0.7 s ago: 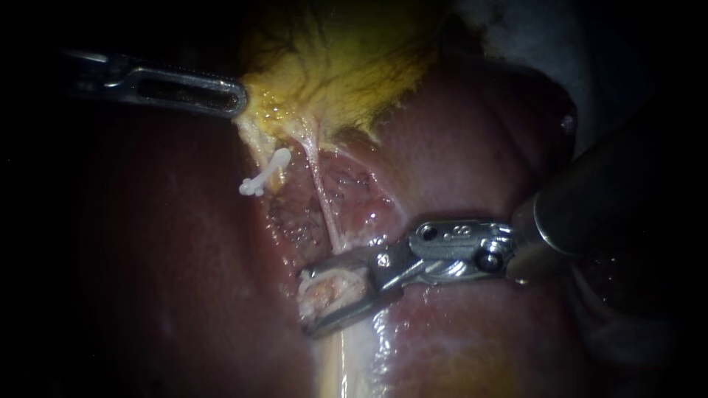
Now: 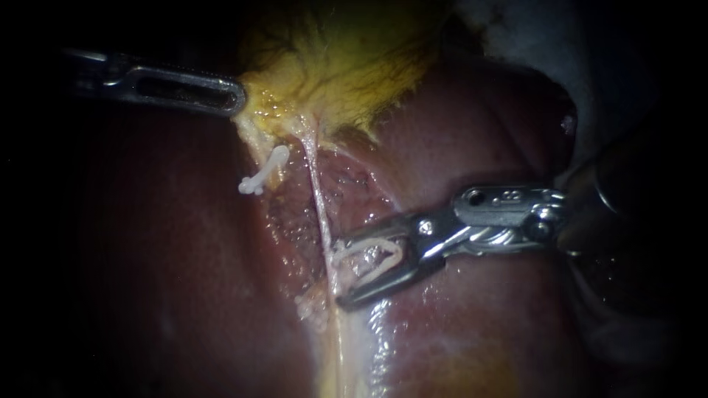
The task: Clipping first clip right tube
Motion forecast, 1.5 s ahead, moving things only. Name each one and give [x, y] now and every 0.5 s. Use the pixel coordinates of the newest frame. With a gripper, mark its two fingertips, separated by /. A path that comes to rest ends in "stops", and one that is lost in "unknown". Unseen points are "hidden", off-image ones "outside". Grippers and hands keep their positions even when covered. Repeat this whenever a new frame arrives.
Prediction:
white surgical clip: [366, 265] [364, 255] [342, 263] [334, 287]
right gripper: [336, 243]/[340, 303] [337, 232]/[340, 290] [314, 244]/[321, 298] [301, 270]/[315, 326]

